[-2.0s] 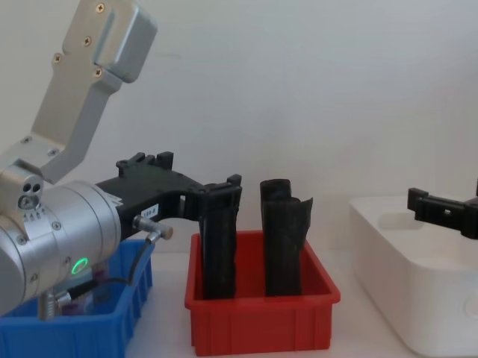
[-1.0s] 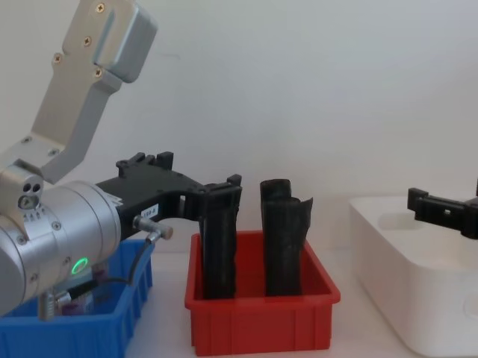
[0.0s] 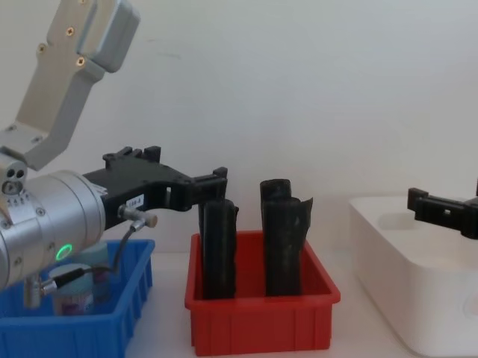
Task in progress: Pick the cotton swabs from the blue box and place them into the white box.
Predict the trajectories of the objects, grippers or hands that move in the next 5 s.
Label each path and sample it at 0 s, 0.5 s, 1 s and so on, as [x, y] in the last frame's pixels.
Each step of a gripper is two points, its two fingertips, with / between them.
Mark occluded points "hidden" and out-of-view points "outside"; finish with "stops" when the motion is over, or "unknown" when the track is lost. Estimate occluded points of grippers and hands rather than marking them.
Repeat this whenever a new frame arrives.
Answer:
cotton swab jar with blue lid: [73, 296] [73, 296] [73, 296] [73, 296] [73, 296] [73, 296] [75, 286] [79, 262] [89, 237] [125, 206] [168, 186]
left gripper: [153, 154]/[220, 177] [115, 169]/[177, 186] [81, 201]/[139, 211] [58, 230]/[115, 238] [45, 250]/[100, 258] [44, 264]/[95, 270] [52, 257]/[95, 263] [57, 230]/[98, 236] [70, 200]/[107, 207] [108, 166]/[142, 174] [152, 143]/[184, 150]

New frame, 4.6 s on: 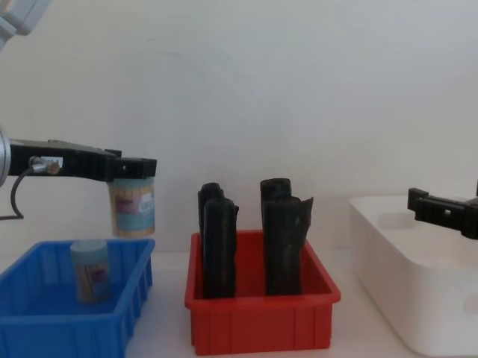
cotton swab jar with blue lid: [132, 200] [177, 183] [221, 166] [244, 157] [248, 155] [249, 154] [248, 154] [248, 154] [263, 151] [303, 141] [342, 131]
left gripper: [116, 159]/[149, 168] [161, 139]/[193, 145] [205, 119]/[238, 123] [228, 108]/[261, 111] [233, 106]/[266, 109] [234, 106]/[267, 109] [234, 106]/[267, 109] [233, 106]/[266, 109] [230, 105]/[267, 109] [222, 104]/[269, 109] [214, 103]/[271, 109]
right gripper: [415, 198]/[477, 188] [414, 198]/[477, 187] [413, 198]/[477, 187] [389, 192]/[456, 177] [335, 180]/[399, 160] [289, 173]/[349, 151] [267, 171]/[320, 153] [245, 169]/[292, 155] [248, 164]/[290, 153] [286, 155]/[328, 146] [324, 146]/[366, 139]

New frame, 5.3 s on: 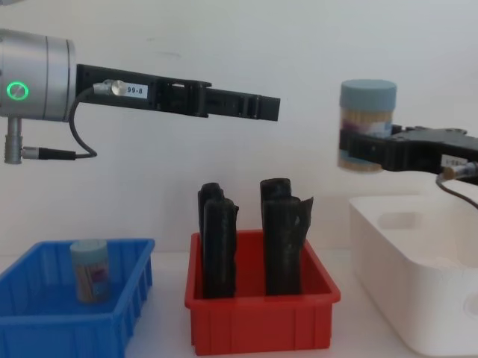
cotton swab jar with blue lid: [366, 125] [424, 156] [469, 191] [467, 245] [465, 288] stops
left gripper: [209, 102]/[273, 109] [209, 102]/[273, 109] [209, 102]/[273, 109] [209, 102]/[273, 109] [209, 102]/[273, 109] [209, 102]/[273, 109] [209, 102]/[273, 109] [209, 102]/[273, 109] [209, 102]/[273, 109] [210, 104]/[273, 112] [219, 127]/[268, 142]
right gripper: [347, 141]/[389, 134] [406, 169]/[439, 163] [453, 192]/[477, 187] [451, 199]/[477, 193] [450, 202]/[477, 195] [454, 188]/[477, 180] [455, 186]/[477, 178] [455, 185]/[477, 177] [456, 183]/[477, 175] [455, 183]/[477, 175] [443, 190]/[477, 181]

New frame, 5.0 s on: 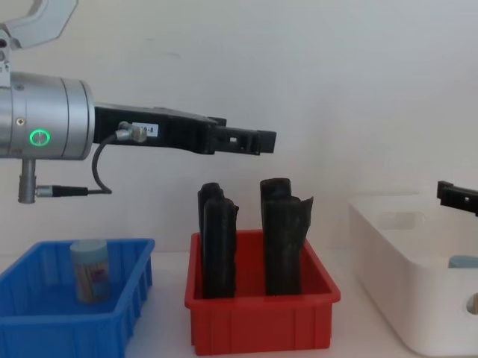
black garbage bag roll: [284, 255] [284, 255] [284, 255] [284, 255] [284, 255] [284, 255] [284, 255] [284, 255] [284, 255] [284, 247] [283, 239]
left gripper: [219, 127]/[268, 142] [205, 142]/[261, 163] [190, 151]/[251, 175] [174, 158]/[240, 183] [167, 160]/[236, 184] stops
right gripper: [443, 190]/[477, 181] [426, 197]/[477, 186] [419, 198]/[477, 187] [415, 198]/[477, 188] [415, 198]/[477, 188] [410, 200]/[477, 189] [382, 216]/[446, 198] [336, 224]/[391, 202] [294, 226]/[341, 203] [284, 217]/[326, 200] [274, 209]/[310, 197]

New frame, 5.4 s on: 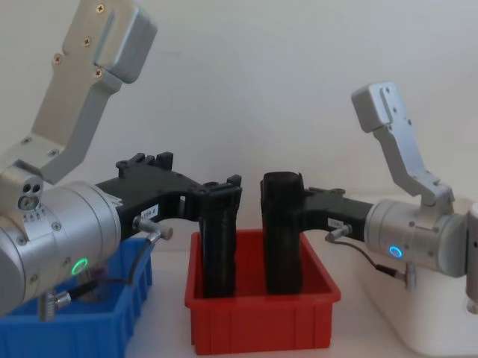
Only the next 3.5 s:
black garbage bag roll: [283, 233] [315, 177] [351, 133] [394, 141] [409, 180] [425, 255] [425, 274] [426, 281]
right gripper: [266, 202]/[297, 195] [298, 146]/[334, 139] [333, 101]/[373, 95] [373, 109]/[416, 102] [386, 133]/[427, 122] [389, 150]/[438, 132] [388, 156]/[446, 136] [389, 158]/[448, 138]

